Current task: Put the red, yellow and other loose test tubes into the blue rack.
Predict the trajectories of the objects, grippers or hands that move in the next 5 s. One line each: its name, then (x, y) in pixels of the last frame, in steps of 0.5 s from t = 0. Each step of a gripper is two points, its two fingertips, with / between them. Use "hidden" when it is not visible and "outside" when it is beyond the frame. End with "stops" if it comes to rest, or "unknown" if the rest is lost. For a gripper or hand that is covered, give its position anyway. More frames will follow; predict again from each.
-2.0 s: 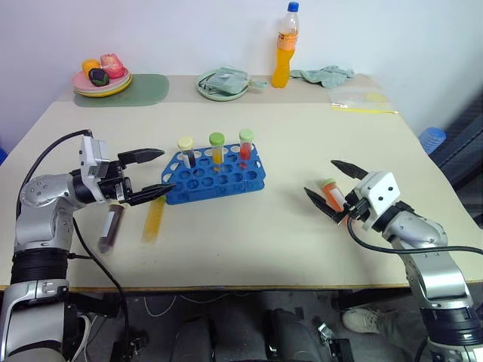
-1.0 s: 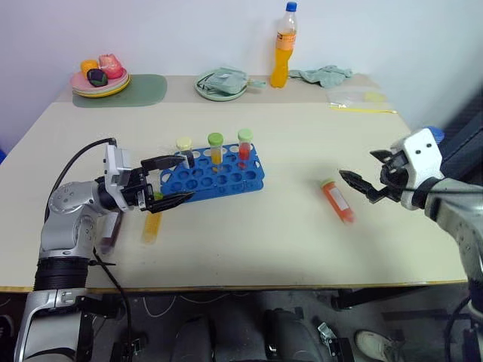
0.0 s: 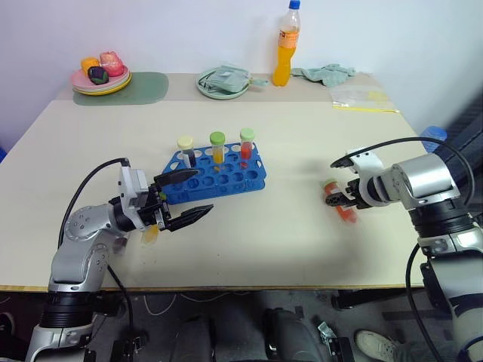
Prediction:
red test tube with green cap: (340, 201) (328, 164) (260, 153) (254, 151) (251, 154) (249, 157) (248, 161) (246, 166) (248, 167) (252, 167) (254, 167)
left gripper: (199, 171)/(214, 205) (195, 168)/(210, 202) (183, 160)/(198, 195) (175, 165)/(188, 199) (166, 169)/(180, 202) (162, 169)/(175, 204) (163, 171)/(177, 205) (164, 172)/(179, 206) (147, 184)/(168, 207) (139, 199)/(165, 209) (140, 205)/(162, 212)
right gripper: (325, 201)/(340, 194) (316, 163)/(328, 158) (248, 146)/(267, 142) (243, 144)/(261, 139) (241, 148)/(258, 143) (244, 153)/(260, 147) (262, 168)/(284, 157) (280, 183)/(307, 166) (297, 186)/(325, 160) (291, 195)/(312, 162) (276, 213)/(290, 173)

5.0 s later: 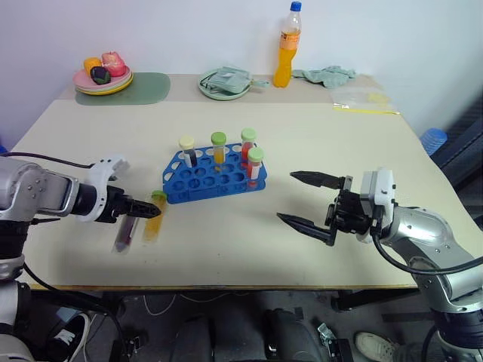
yellow test tube with green cap: (155, 216) (155, 216) (155, 216) (155, 216) (154, 211) (157, 177) (180, 131) (217, 147) (228, 161) stops
dark brown test tube with cream cap: (127, 227) (112, 226) (112, 225) (112, 225) (113, 225) (113, 225) hidden (119, 223) stops
left gripper: (140, 205)/(162, 212) (153, 201)/(173, 213) (158, 195)/(177, 204) (151, 203)/(169, 213) (153, 203)/(161, 208) (155, 175)/(163, 177) (172, 129)/(188, 134) (210, 143)/(223, 150) (222, 157)/(234, 164) stops
right gripper: (276, 213)/(290, 173) (275, 218)/(288, 179) (270, 217)/(284, 178) (272, 214)/(286, 175) (272, 209)/(289, 171) (277, 202)/(296, 165) (288, 187)/(312, 154) (300, 182)/(329, 153) (305, 179)/(334, 151) stops

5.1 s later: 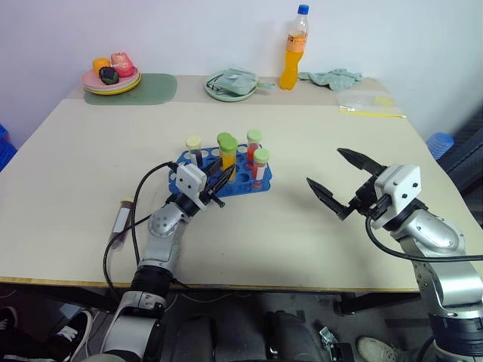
yellow test tube with green cap: (229, 161) (225, 168) (226, 174) (224, 174) (222, 174) stops
dark brown test tube with cream cap: (122, 224) (118, 224) (118, 223) (115, 225) (113, 226) (112, 226) (111, 226) (112, 226) (112, 193) (135, 145) (172, 145)
left gripper: (223, 157)/(235, 165) (218, 165)/(231, 172) (210, 163)/(236, 182) (160, 168)/(190, 184) (120, 182)/(147, 192) (99, 199)/(118, 205) (98, 208)/(112, 214) (108, 213)/(119, 219) (112, 184)/(119, 189) (131, 140)/(141, 146) (165, 140)/(179, 148)
right gripper: (306, 177)/(337, 149) (306, 175)/(337, 145) (306, 175)/(337, 146) (303, 178)/(332, 149) (296, 187)/(320, 157) (287, 202)/(305, 166) (286, 205)/(304, 170) (286, 203)/(305, 169) (286, 200)/(306, 166) (286, 194)/(308, 160) (290, 190)/(312, 155)

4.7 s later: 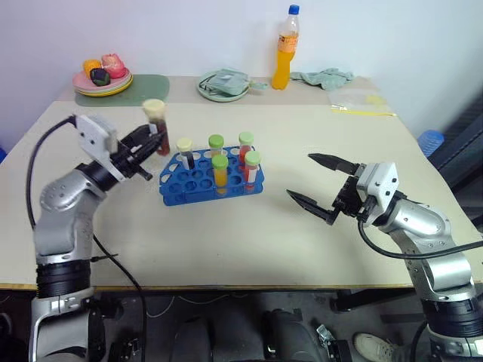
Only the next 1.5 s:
dark brown test tube with cream cap: (159, 128) (180, 157) (190, 172) (189, 176)
left gripper: (152, 124)/(165, 132) (174, 150)/(187, 158) (184, 165)/(198, 172) (181, 165)/(204, 178)
right gripper: (286, 189)/(308, 155) (292, 190)/(315, 156) stops

